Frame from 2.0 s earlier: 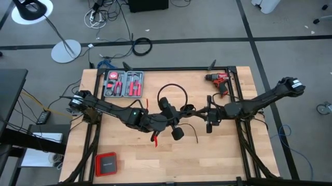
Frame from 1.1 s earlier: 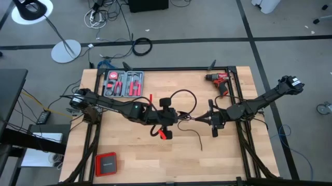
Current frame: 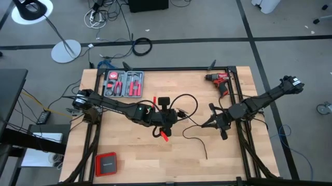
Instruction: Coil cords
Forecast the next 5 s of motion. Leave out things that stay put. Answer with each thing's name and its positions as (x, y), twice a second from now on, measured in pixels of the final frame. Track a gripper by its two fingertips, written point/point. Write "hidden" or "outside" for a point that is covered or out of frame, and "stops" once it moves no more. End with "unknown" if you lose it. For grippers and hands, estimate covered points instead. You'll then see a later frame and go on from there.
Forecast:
black cord with round device: (184, 117) (186, 117) (188, 122) (188, 125) (188, 126) (189, 127) (189, 128) (191, 128) (192, 128) (193, 127) (195, 124)
robot's left gripper: (175, 113)/(175, 113) (178, 113)/(178, 113) (181, 120)/(181, 120) (181, 126)/(181, 126) (181, 128)/(181, 128) (182, 129)/(182, 129) (184, 130)/(184, 130) (186, 129)/(186, 129) (187, 128)/(187, 128) (187, 127)/(187, 127) (189, 121)/(189, 121)
robot's right gripper: (202, 127)/(202, 127) (201, 130)/(201, 130) (202, 129)/(202, 128) (202, 123)/(202, 123) (198, 120)/(198, 120) (188, 117)/(188, 117) (185, 118)/(184, 118) (185, 121)/(184, 119) (186, 121)/(184, 118) (188, 120)/(185, 117) (190, 115)/(187, 113)

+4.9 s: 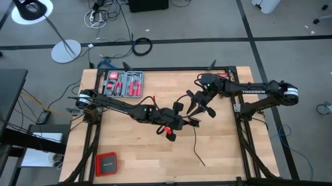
black cord with round device: (195, 125) (197, 120) (198, 118) (197, 117) (197, 116) (196, 115) (196, 114) (193, 115) (189, 116) (186, 116) (185, 117)
robot's left gripper: (188, 122)/(188, 122) (191, 119)/(191, 119) (192, 117)/(192, 117) (192, 115)/(192, 115) (193, 114)/(193, 114) (193, 114)/(193, 114) (193, 113)/(193, 113) (192, 113)/(192, 113) (184, 114)/(184, 114) (178, 117)/(178, 117) (176, 117)/(176, 117)
robot's right gripper: (190, 117)/(187, 114) (194, 113)/(191, 110) (197, 107)/(195, 104) (196, 117)/(195, 115) (196, 121)/(195, 119) (195, 123)/(194, 121) (194, 120)/(194, 119) (197, 126)/(197, 126) (200, 123)/(200, 123) (202, 117)/(202, 117) (205, 124)/(205, 124)

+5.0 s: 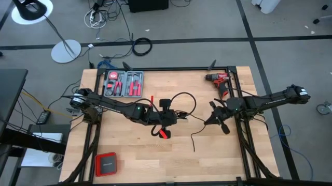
black cord with round device: (185, 117) (187, 115) (187, 114) (186, 113) (187, 119) (189, 124) (191, 128) (194, 128) (197, 126) (198, 124) (200, 122)
robot's left gripper: (176, 117)/(176, 117) (183, 113)/(183, 113) (179, 114)/(179, 114) (177, 115)/(177, 115) (181, 123)/(181, 123) (182, 127)/(182, 127) (185, 129)/(185, 129) (187, 131)/(187, 131) (191, 127)/(191, 127) (192, 123)/(192, 123) (195, 121)/(195, 121)
robot's right gripper: (205, 124)/(205, 124) (204, 126)/(204, 126) (205, 126)/(205, 126) (204, 121)/(204, 121) (200, 115)/(200, 115) (196, 115)/(196, 115) (190, 119)/(190, 119) (189, 121)/(189, 121) (190, 122)/(190, 121) (192, 124)/(191, 123) (194, 124)/(194, 124)

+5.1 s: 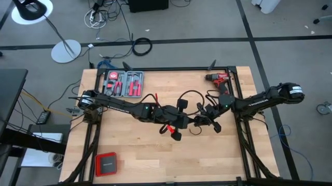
black cord with round device: (200, 122) (200, 122) (200, 122) (195, 120) (190, 121) (189, 121) (189, 121) (189, 120) (189, 119) stops
robot's left gripper: (195, 120)/(195, 120) (195, 119)/(195, 119) (194, 120)/(194, 120) (189, 120)/(189, 120) (183, 123)/(183, 123) (182, 126)/(182, 126) (183, 126)/(183, 126) (183, 124)/(183, 124) (183, 124)/(183, 124) (182, 122)/(182, 122) (181, 119)/(181, 119)
robot's right gripper: (195, 126)/(194, 125) (195, 126)/(194, 124) (195, 127)/(195, 127) (199, 130)/(199, 130) (201, 129)/(201, 129) (198, 120)/(198, 120) (198, 118)/(198, 118) (197, 121)/(196, 118) (195, 116)/(194, 113) (189, 115)/(188, 112) (185, 115)/(185, 113)

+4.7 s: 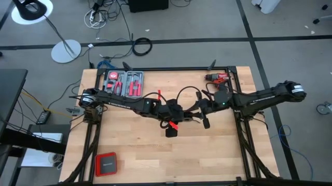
black cord with round device: (188, 117) (186, 117) (186, 116) (187, 116) (190, 114) (192, 112) (192, 109) (192, 107) stops
robot's left gripper: (182, 121)/(182, 121) (180, 117)/(180, 117) (179, 114)/(179, 117) (177, 113)/(178, 118) (180, 119)/(180, 124) (182, 120)/(183, 125) (178, 109)/(180, 114) (174, 107)/(177, 111) (174, 106)/(177, 110) (176, 107)/(177, 108) (178, 110)/(178, 110)
robot's right gripper: (186, 115)/(186, 112) (185, 113)/(185, 113) (185, 113)/(185, 113) (186, 114)/(186, 114) (191, 111)/(191, 111) (196, 106)/(196, 106) (197, 102)/(197, 102) (198, 100)/(198, 99) stops

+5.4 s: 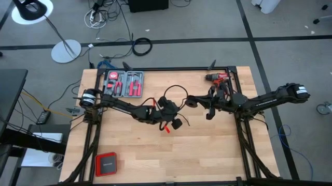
black cord with round device: (190, 105) (189, 100) (184, 96) (181, 100) (182, 102) (183, 105) (183, 107) (184, 110) (185, 112) (186, 111) (186, 109)
robot's left gripper: (180, 108)/(180, 108) (181, 109)/(181, 109) (183, 108)/(183, 108) (183, 106)/(183, 106) (183, 106)/(183, 106) (185, 107)/(185, 107) (186, 106)/(186, 107) (184, 105)/(185, 107) (177, 106)/(177, 109) (173, 113)/(174, 116) (174, 114)/(175, 117)
robot's right gripper: (195, 98)/(195, 97) (194, 92)/(194, 92) (189, 89)/(189, 89) (185, 95)/(185, 95) (184, 98)/(184, 98) (185, 101)/(185, 101) (185, 104)/(185, 104) (185, 107)/(185, 107) (186, 109)/(186, 109) (187, 108)/(187, 108) (188, 105)/(188, 105)

